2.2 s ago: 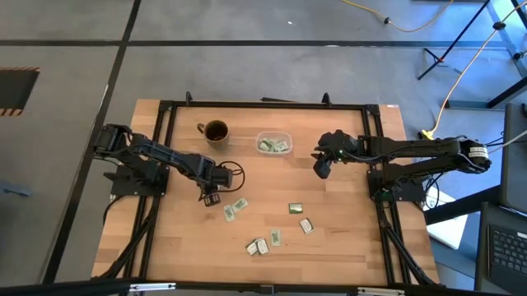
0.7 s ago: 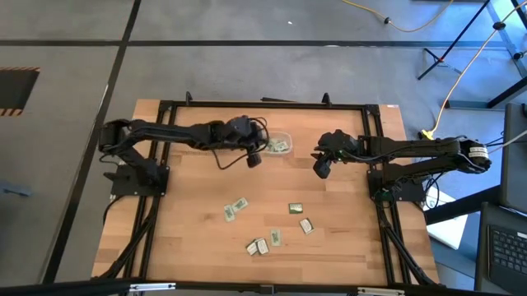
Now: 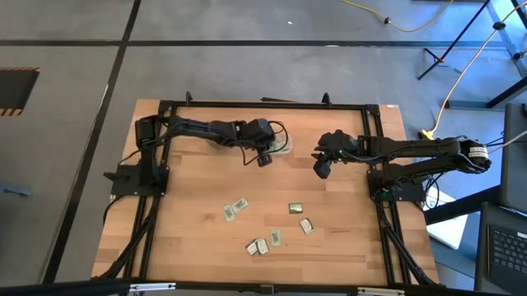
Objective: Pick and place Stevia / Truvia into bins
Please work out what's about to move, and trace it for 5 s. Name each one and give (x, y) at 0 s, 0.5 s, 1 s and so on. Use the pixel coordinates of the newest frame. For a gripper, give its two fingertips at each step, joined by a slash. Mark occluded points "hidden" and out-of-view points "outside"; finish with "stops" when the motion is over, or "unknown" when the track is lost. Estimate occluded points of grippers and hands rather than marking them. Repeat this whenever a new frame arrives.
green and white sweetener packet: (240, 204) (240, 204) (240, 204) (240, 204) hidden hidden hidden hidden hidden hidden (268, 143)
robot's left gripper: (271, 145)/(271, 145) (272, 143)/(273, 147) (251, 179)/(250, 182) (243, 198)/(242, 200) (242, 204)/(241, 206) (241, 205)/(241, 206) (245, 202)/(245, 202) (272, 160)/(272, 160) (274, 140)/(274, 140) (274, 136)/(274, 139) (270, 153)/(271, 157)
robot's right gripper: (312, 155)/(315, 149) (312, 156)/(316, 150) (313, 156)/(316, 150) (312, 156)/(316, 150) (311, 155)/(315, 149) (311, 155)/(315, 149) (311, 155)/(315, 149) (312, 155)/(315, 149) (312, 156)/(315, 150) (312, 156)/(315, 150) (304, 184)/(303, 176)

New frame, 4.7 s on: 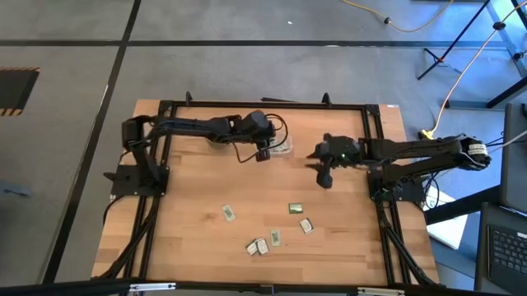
dark green sweetener packet: (296, 208) (296, 208) (296, 208) hidden hidden hidden hidden hidden (279, 144) stops
robot's left gripper: (273, 135)/(274, 140) (266, 165)/(267, 168) (264, 175)/(264, 179) (263, 177)/(263, 180) (263, 177)/(263, 180) (260, 181)/(260, 185) (257, 183)/(256, 187) stops
robot's right gripper: (306, 165)/(307, 158) (301, 193)/(300, 184) (295, 210)/(294, 203) (295, 211)/(295, 208) (295, 208)/(295, 208) (285, 175)/(285, 174) (279, 146)/(279, 145) (278, 143)/(278, 143) (282, 145)/(283, 140) (304, 190)/(304, 183) (306, 224)/(306, 218)

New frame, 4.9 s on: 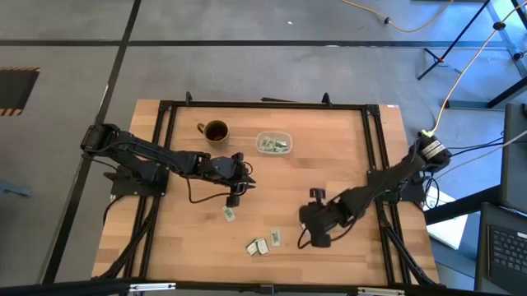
white sweetener packet: (306, 225) hidden hidden hidden hidden hidden hidden hidden hidden hidden (283, 143)
robot's left gripper: (256, 183)/(255, 186) (256, 183)/(255, 186) (256, 183)/(255, 186) (256, 183)/(255, 186) (254, 188)/(254, 191) (240, 200)/(239, 204) (237, 203)/(236, 206) stops
robot's right gripper: (306, 223)/(305, 216) (306, 229)/(305, 224) (306, 229)/(306, 225) (306, 227)/(306, 227) (301, 212)/(301, 211) (286, 166)/(286, 166) (280, 140)/(280, 140) (278, 141)/(279, 141) (279, 142)/(279, 141) stops

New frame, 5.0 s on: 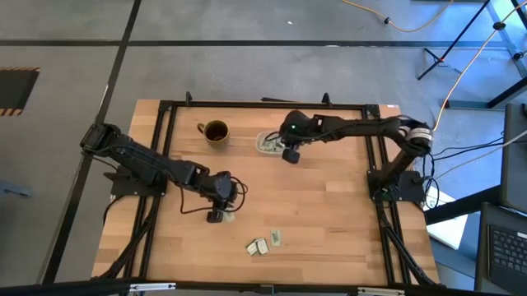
robot's left gripper: (234, 204)/(233, 207) (229, 211)/(228, 213) (230, 212)/(229, 215) (229, 213)/(229, 214) (228, 213)/(227, 217) (226, 213)/(226, 214) (245, 201)/(245, 201) (264, 150)/(264, 151) (272, 141)/(272, 142) (271, 143)/(271, 145) (274, 138)/(275, 144)
robot's right gripper: (282, 143)/(283, 140) (289, 155)/(290, 152) (290, 155)/(291, 152) (290, 155)/(291, 152) (290, 155)/(291, 152) (291, 157)/(292, 154) (291, 186)/(291, 183) (292, 194)/(291, 190) (289, 193)/(289, 190) stops

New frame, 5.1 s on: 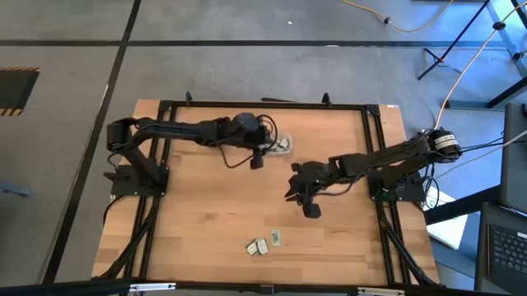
robot's left gripper: (275, 144)/(276, 150) (275, 191)/(272, 197) (273, 208)/(271, 214) (273, 207)/(271, 213) (269, 208)/(267, 214) (268, 208)/(267, 214) (268, 208)/(267, 214) (268, 208)/(267, 215) (267, 208)/(266, 214) (265, 204)/(263, 210) (256, 196)/(256, 201)
robot's right gripper: (287, 201)/(286, 197) (277, 226)/(276, 223) (275, 241)/(273, 238) (276, 237)/(276, 236) (281, 236)/(280, 234) (282, 236)/(281, 234) (282, 237)/(281, 235) (282, 239)/(281, 235) (282, 235)/(281, 233) (283, 233)/(283, 233) (279, 197)/(279, 197)

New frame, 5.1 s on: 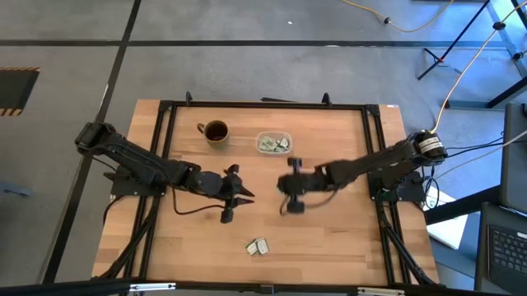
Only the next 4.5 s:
robot's right gripper: (278, 188)/(278, 188) (277, 150)/(277, 149) (280, 146)/(280, 146) (279, 146)/(280, 143) (272, 153)/(273, 148) (271, 222)/(269, 217) (265, 245)/(263, 240) (265, 251)/(262, 247) stops

